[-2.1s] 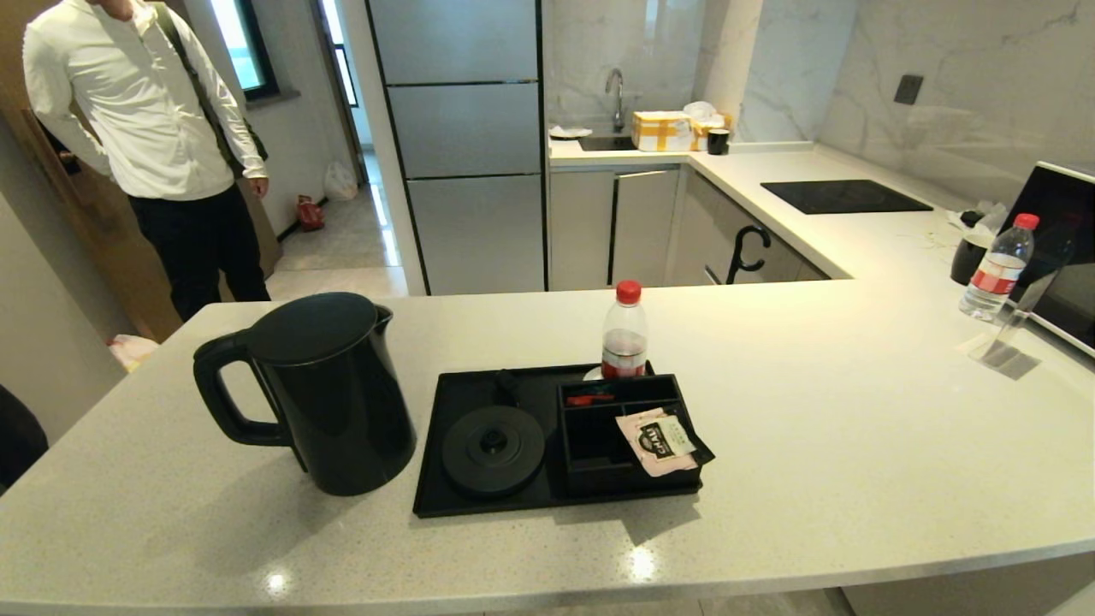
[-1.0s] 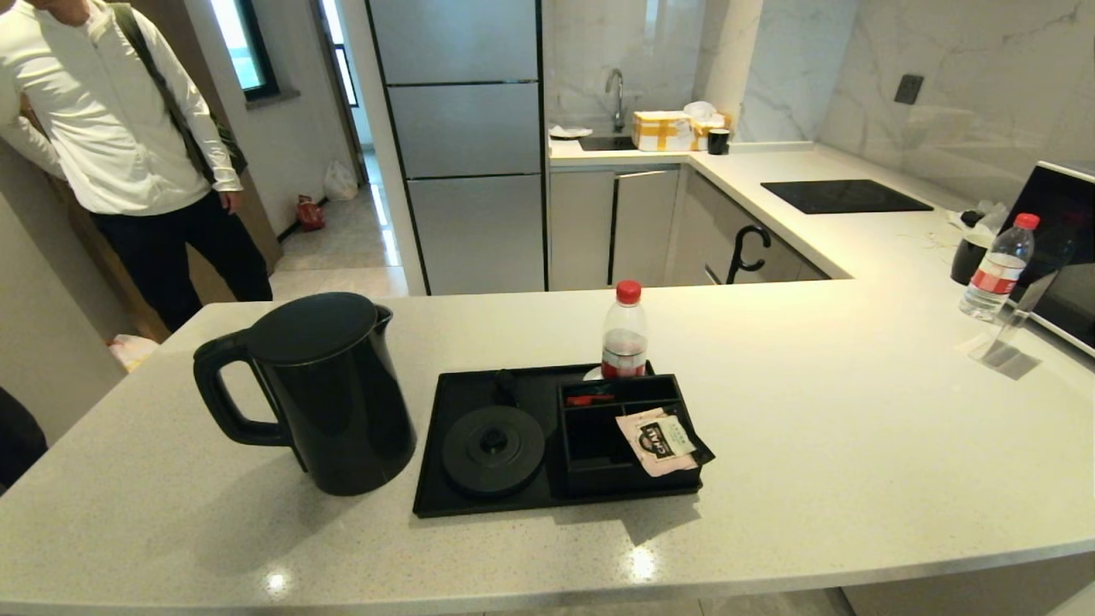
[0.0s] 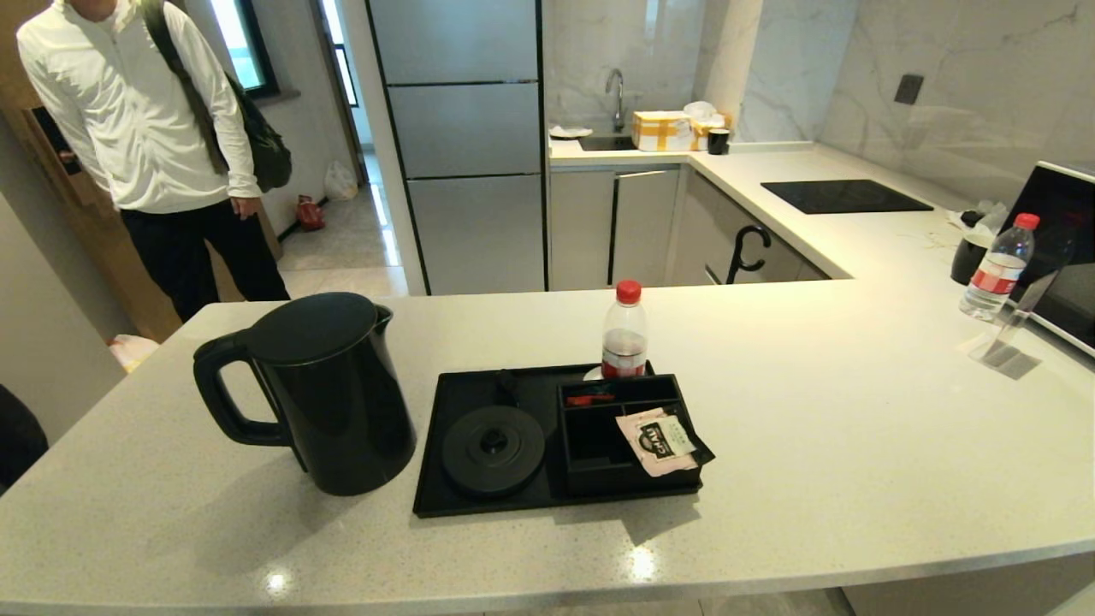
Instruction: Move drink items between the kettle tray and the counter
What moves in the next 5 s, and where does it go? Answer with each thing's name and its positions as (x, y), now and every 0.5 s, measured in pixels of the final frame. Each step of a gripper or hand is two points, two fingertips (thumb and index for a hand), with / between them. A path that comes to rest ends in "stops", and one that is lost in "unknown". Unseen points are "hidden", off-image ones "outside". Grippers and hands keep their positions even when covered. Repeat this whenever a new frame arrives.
human hand on the left: outside outside outside outside outside outside (147, 240)/(139, 245) (128, 247)/(119, 252) (129, 252)/(120, 257) (131, 253)/(123, 258) (141, 250)/(133, 255)
human hand on the right: (238, 212)/(243, 219) (241, 205)/(247, 212) (242, 198)/(249, 204) (238, 191)/(244, 197) (237, 192)/(243, 201) (240, 199)/(247, 206) stops
robot's left gripper: outside outside outside outside outside outside outside (15, 537)/(21, 536) (84, 527)/(90, 526) (134, 473)/(139, 472) (137, 482)/(142, 481)

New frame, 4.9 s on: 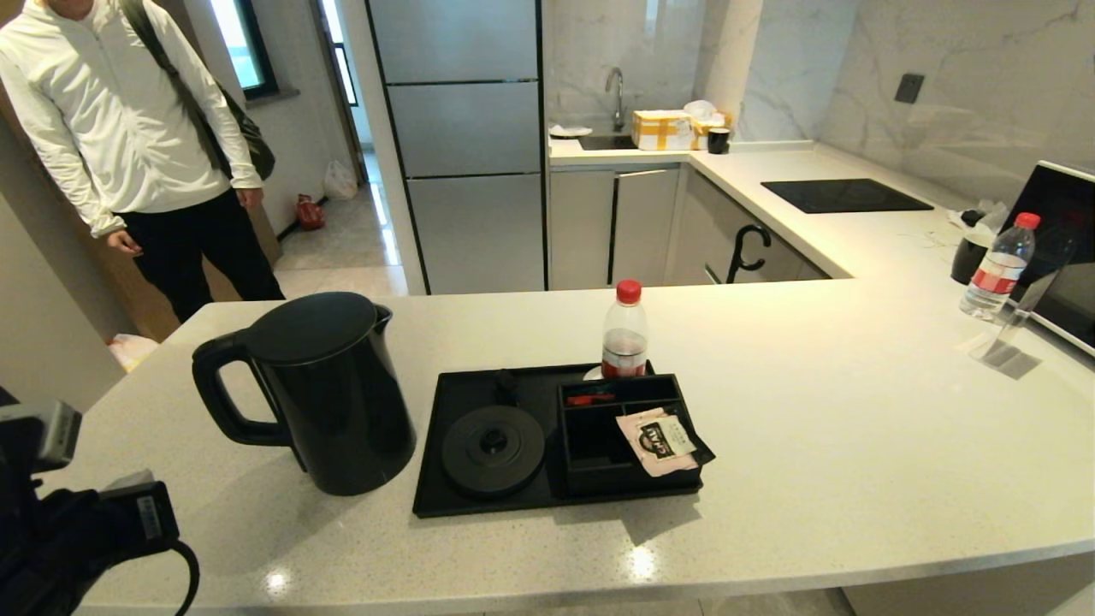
robot's left gripper: (136, 485)/(141, 484) (156, 465)/(161, 464) (181, 458)/(185, 457) (181, 460)/(193, 458) (148, 464)/(222, 452) (153, 452)/(248, 436) (152, 445)/(255, 428) (159, 427)/(262, 409) (156, 412)/(260, 395) (153, 402)/(256, 385) (153, 402)/(255, 385)

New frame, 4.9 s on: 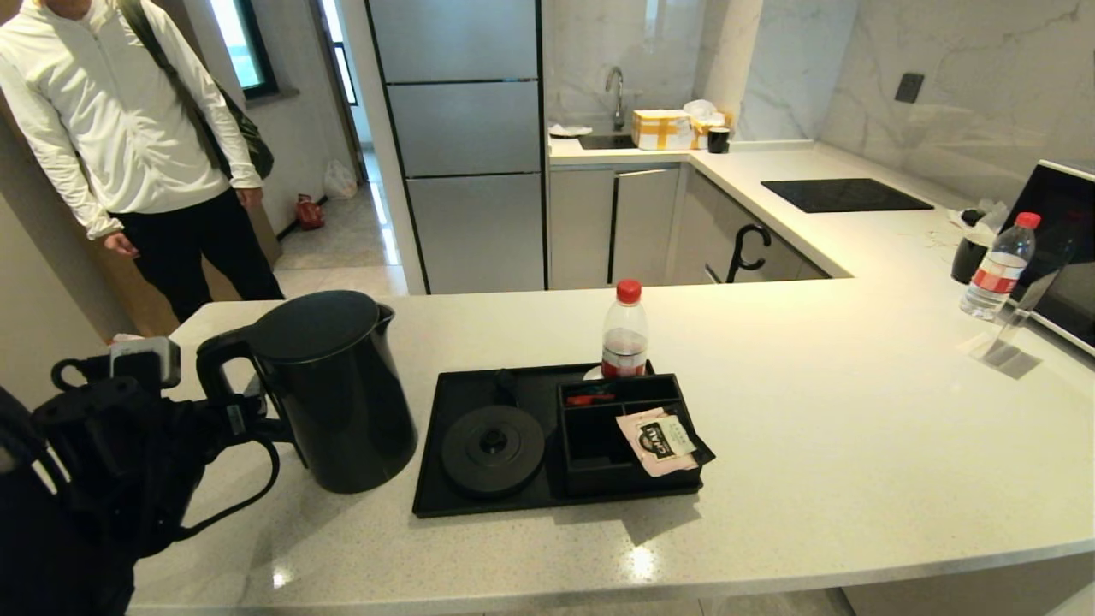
robot's left gripper: (151, 401)/(254, 383) (164, 421)/(263, 409) (170, 410)/(267, 398) (172, 401)/(268, 389) (176, 391)/(271, 380) (183, 385)/(277, 376) (196, 377)/(287, 374) (191, 363)/(283, 361) (191, 354)/(282, 351) (191, 348)/(283, 345) (202, 347)/(276, 345)

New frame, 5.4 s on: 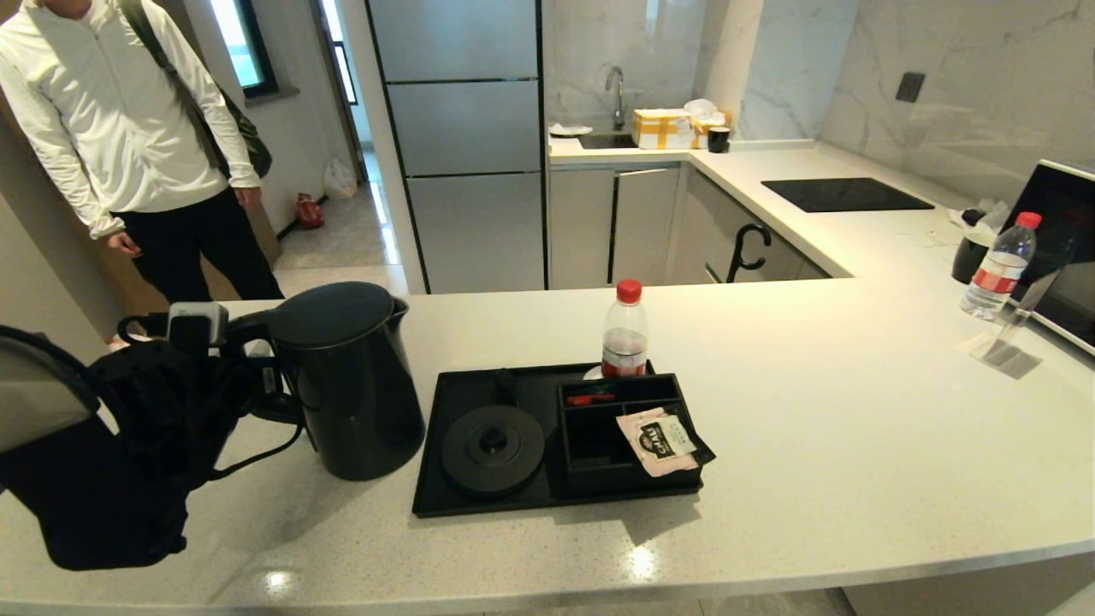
black electric kettle: (334, 376) (336, 370) (334, 344) (334, 331) (377, 333) (409, 343) (436, 356) (453, 368) (460, 375) (463, 380) (470, 380)
robot's left gripper: (226, 349)/(257, 348) (245, 342)/(264, 341) (233, 306)/(255, 303) (230, 290)/(252, 287) (282, 284)/(304, 283) (314, 293)/(335, 291) (338, 306)/(359, 305) (361, 317)/(381, 316) (366, 325)/(386, 325) (369, 335)/(388, 335) (375, 331)/(394, 331)

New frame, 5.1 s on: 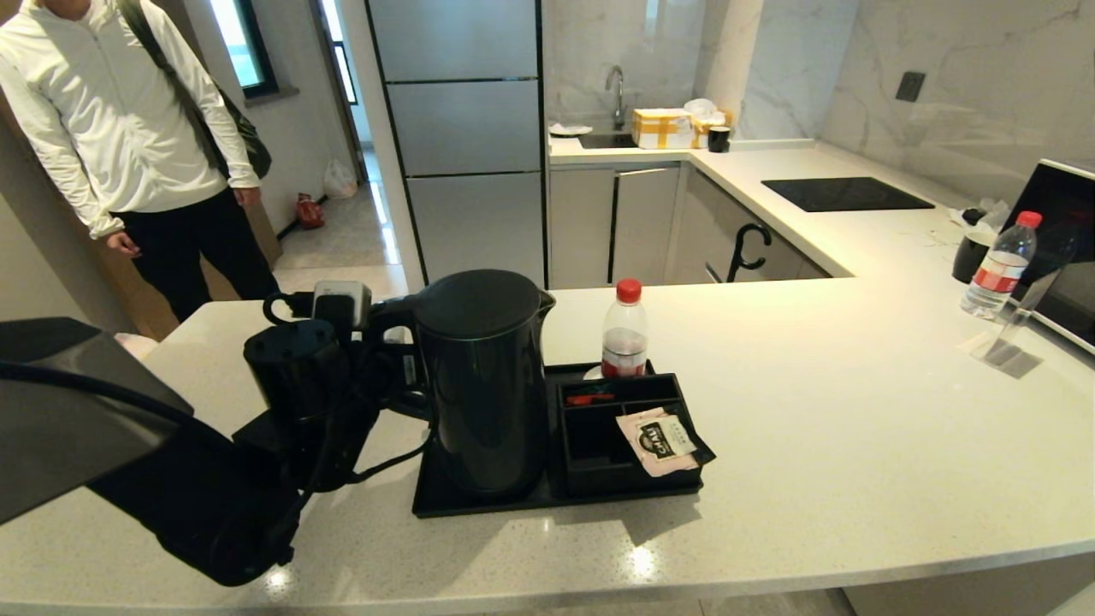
robot's left gripper: (375, 329)/(394, 329) (375, 325)/(394, 325) (376, 334)/(395, 335) (381, 330)/(399, 331) (382, 322)/(401, 323) (378, 332)/(397, 334) (378, 340)/(397, 342) (377, 344)/(396, 345) (363, 346)/(409, 349) (346, 349)/(417, 354) (343, 352)/(422, 359)

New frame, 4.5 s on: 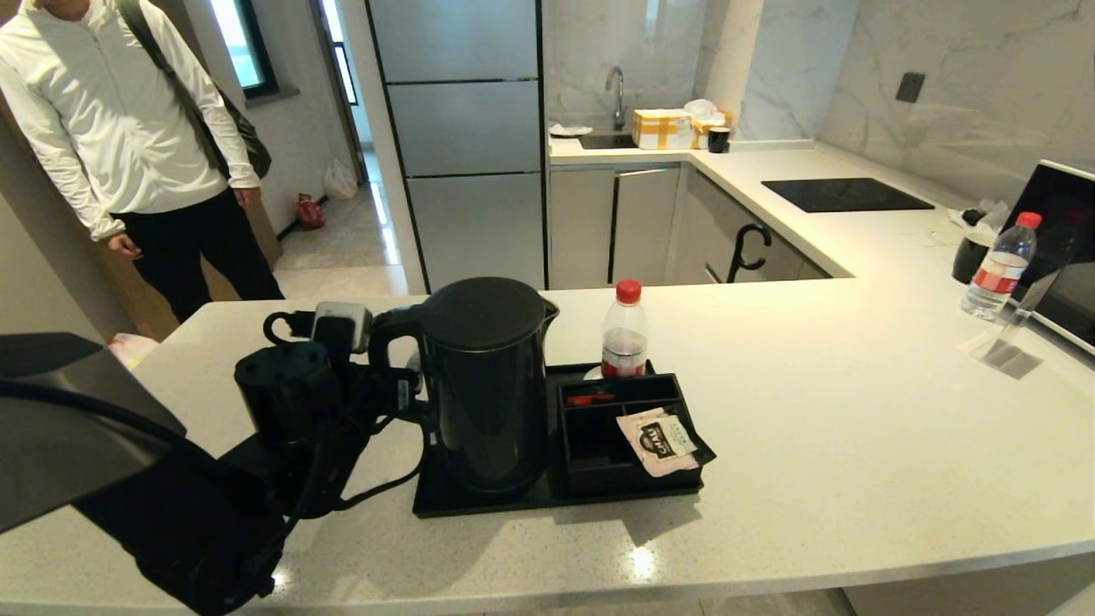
human hand on the left: (142, 253)/(133, 258) (142, 253)/(133, 258) (142, 253)/(133, 258) (141, 252)/(132, 257) (140, 252)/(132, 257) (113, 255)/(94, 261) (82, 260)/(51, 266) (98, 256)/(69, 267) (143, 243)/(126, 253) (156, 238)/(147, 245) (157, 241)/(153, 251)
robot's left gripper: (346, 349)/(418, 355) (342, 352)/(422, 359) (334, 355)/(418, 361) (321, 358)/(408, 364) (301, 362)/(394, 368) (292, 370)/(389, 379) (284, 378)/(387, 388) (202, 396)/(303, 399) (101, 434)/(107, 434) outside outside

